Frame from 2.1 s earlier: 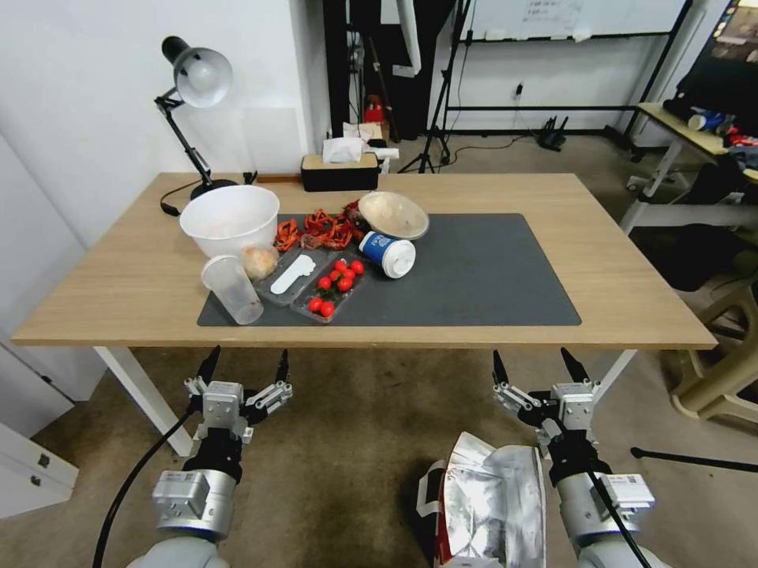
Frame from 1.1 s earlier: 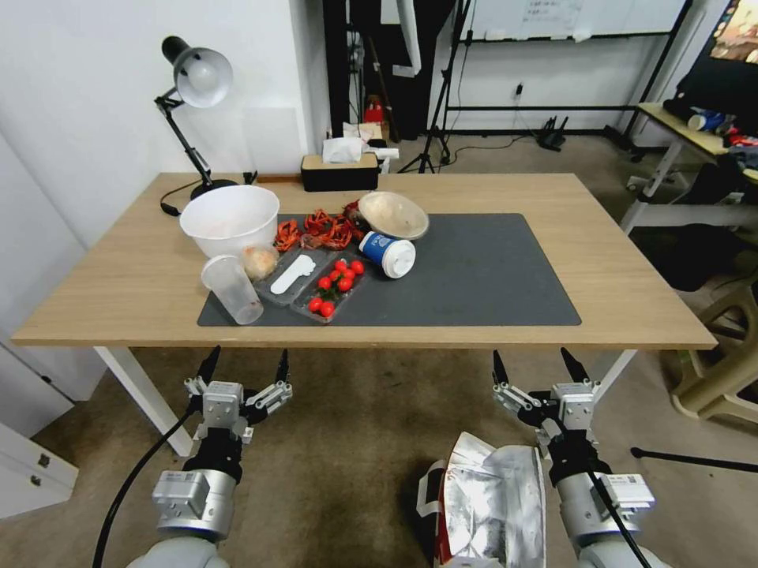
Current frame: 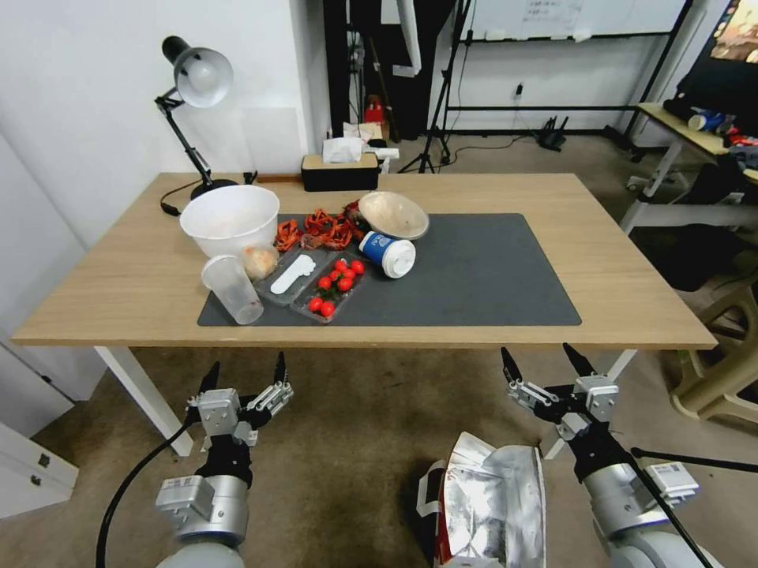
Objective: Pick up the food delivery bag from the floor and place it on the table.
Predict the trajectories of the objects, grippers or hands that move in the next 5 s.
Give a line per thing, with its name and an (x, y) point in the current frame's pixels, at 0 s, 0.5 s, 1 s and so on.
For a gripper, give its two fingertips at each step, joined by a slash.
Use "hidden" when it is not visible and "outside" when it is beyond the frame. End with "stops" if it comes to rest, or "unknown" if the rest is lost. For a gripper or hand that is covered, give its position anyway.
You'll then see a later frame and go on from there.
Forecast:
red and white foil-lined delivery bag: (486, 509) (486, 509) (488, 507) (490, 506) (492, 503) (495, 501) (497, 500) (500, 497) (503, 495) (506, 493) (510, 490)

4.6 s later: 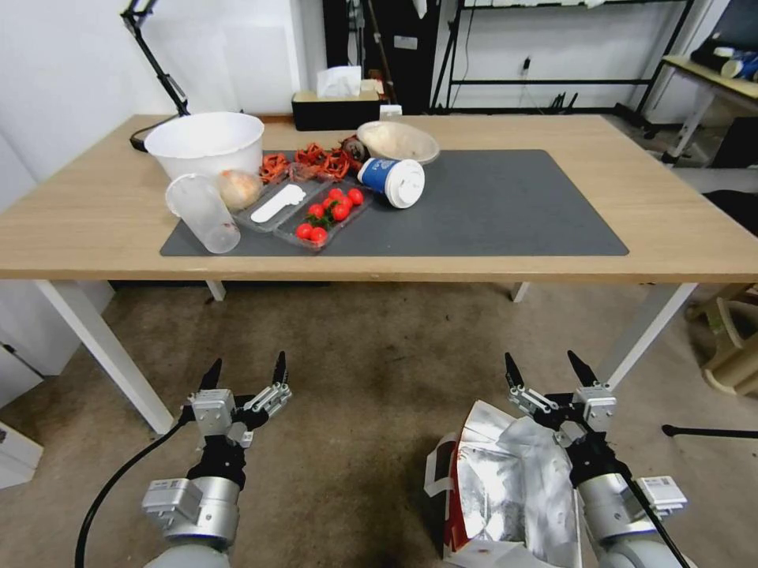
red and white foil-lined delivery bag: (507, 492) (510, 490) (513, 487) (517, 484) (520, 482) (522, 479) (526, 477) (529, 474) (533, 472) stops
robot's right gripper: (569, 353)/(509, 355) (572, 355)/(512, 359) (574, 353)/(513, 356) (578, 357)/(517, 359) (576, 357)/(515, 360) (582, 356)/(519, 358) (578, 357)/(517, 360) (577, 359)/(516, 362) (580, 360)/(518, 362) (581, 359)/(519, 362) (591, 360)/(527, 364)

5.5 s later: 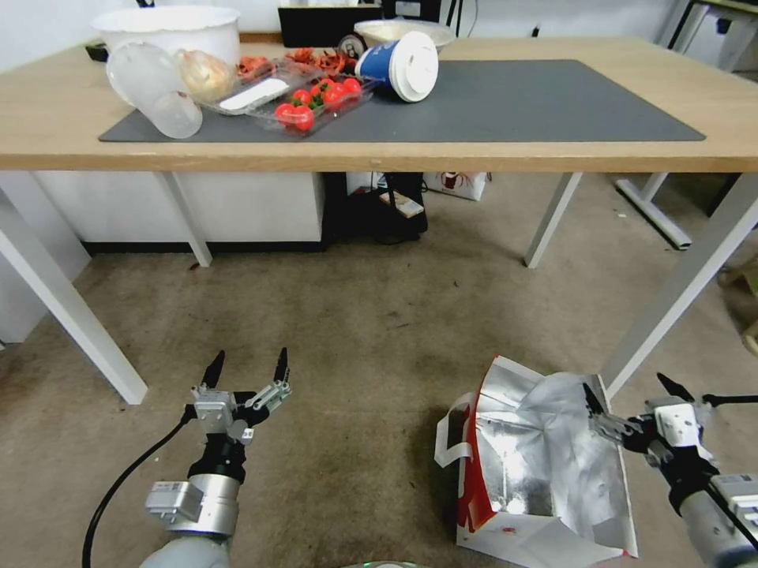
red and white foil-lined delivery bag: (535, 470) (535, 470) (535, 470) (535, 470) (541, 470) (534, 465) (526, 460) (519, 456) (523, 476) (471, 456) (476, 466)
robot's left gripper: (227, 352)/(287, 350) (223, 353)/(282, 349) (222, 354)/(280, 349) (218, 358)/(277, 352) (213, 355)/(272, 349) (213, 353)/(272, 346) (209, 352)/(268, 345) (206, 352)/(266, 343) (208, 348)/(267, 341) (202, 347)/(262, 339) (197, 347)/(258, 337)
robot's right gripper: (651, 371)/(580, 382) (662, 448)/(590, 456) (661, 485)/(591, 492) (647, 483)/(582, 489) (630, 486)/(597, 488) (615, 482)/(614, 482) (611, 480)/(611, 480) (600, 451)/(600, 451) (557, 389)/(557, 389) (531, 359)/(531, 359) (517, 350)/(517, 350)

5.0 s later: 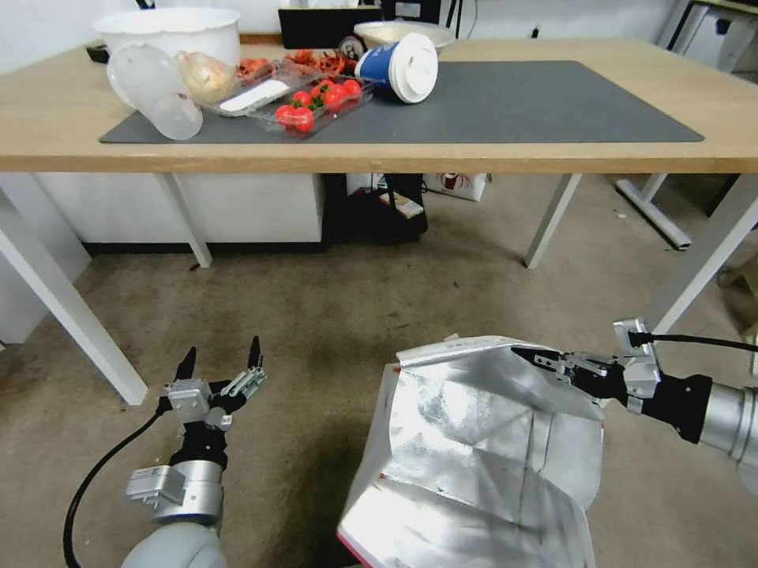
red and white foil-lined delivery bag: (476, 466) (464, 471) (460, 472) (461, 473) (456, 475) stops
robot's right gripper: (517, 350)/(517, 350) (499, 352)/(499, 352) (492, 358)/(492, 358) (490, 361)/(490, 361) (485, 365)/(485, 365) stops

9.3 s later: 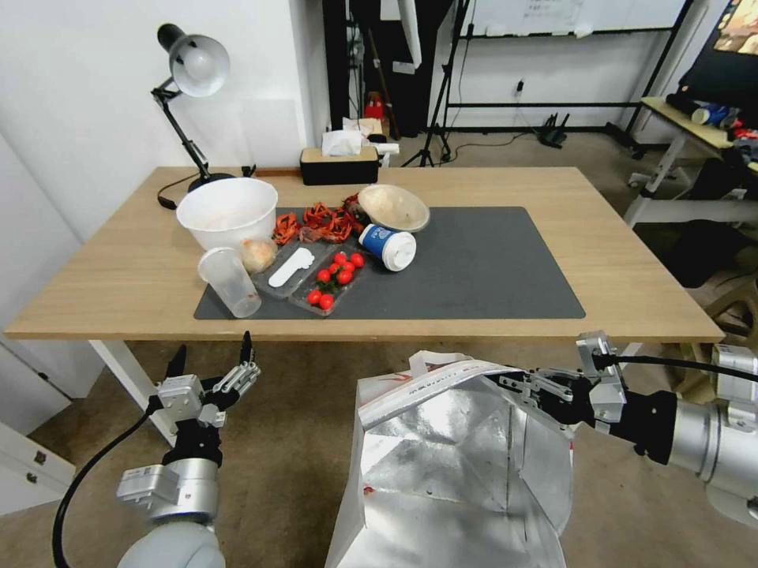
red and white foil-lined delivery bag: (456, 476) (457, 476) (457, 476) (464, 474) (490, 467) (502, 460) (524, 402) (538, 259) (547, 230) stops
robot's right gripper: (482, 369)/(481, 369) (482, 369)/(482, 369) (481, 369)/(481, 369) (487, 366)/(487, 366) (515, 354)/(515, 354) (541, 334)/(541, 335) (577, 257)/(577, 257) (622, 126)/(622, 126) (638, 134)/(638, 134) (643, 167)/(643, 167) (631, 179)/(631, 179)

